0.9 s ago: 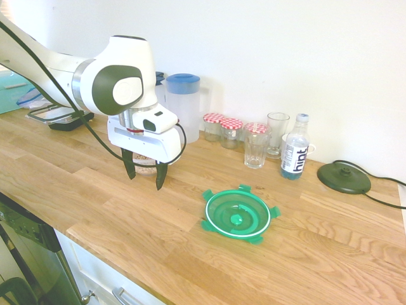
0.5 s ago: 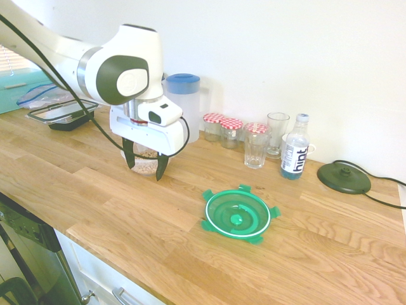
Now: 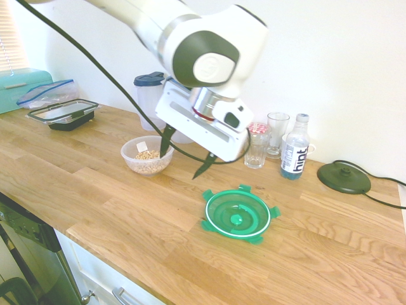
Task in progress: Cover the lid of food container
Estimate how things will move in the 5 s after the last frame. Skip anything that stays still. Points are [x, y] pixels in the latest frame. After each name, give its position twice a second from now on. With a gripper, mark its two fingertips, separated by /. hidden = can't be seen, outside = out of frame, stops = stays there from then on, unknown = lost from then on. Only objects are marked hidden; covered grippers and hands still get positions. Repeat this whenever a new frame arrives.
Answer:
green round lid: [238, 214] [238, 214] [238, 214] [238, 214] [238, 214] [238, 214] [237, 213] [236, 212] [234, 211] [232, 202] [233, 169]
gripper: [202, 180]/[175, 161] [244, 201]/[220, 176] [274, 220]/[251, 190] [282, 233]/[259, 203] [268, 233]/[247, 204] [255, 233]/[236, 205] [254, 233]/[236, 204] [252, 232]/[241, 214] [248, 229]/[245, 223] [244, 220]/[244, 220] [252, 166]/[252, 166]

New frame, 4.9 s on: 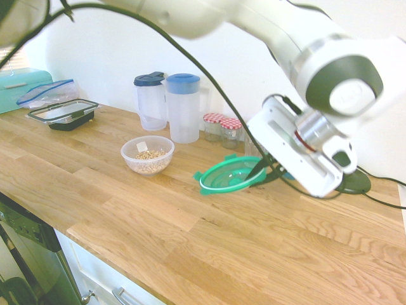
green round lid: [233, 175] [229, 137] [204, 122] [183, 115] [165, 118] [154, 121] [152, 126] [151, 131] [149, 136] [146, 141] [144, 146]
gripper: [251, 175]/[251, 175] [257, 129]/[257, 129] [218, 94]/[218, 94] [188, 99]/[188, 99] [161, 98]/[161, 98] [150, 103]/[150, 103] [150, 110]/[150, 110] [146, 112]/[146, 112] [145, 117]/[145, 117] [135, 119]/[134, 125] [117, 111]/[113, 128]

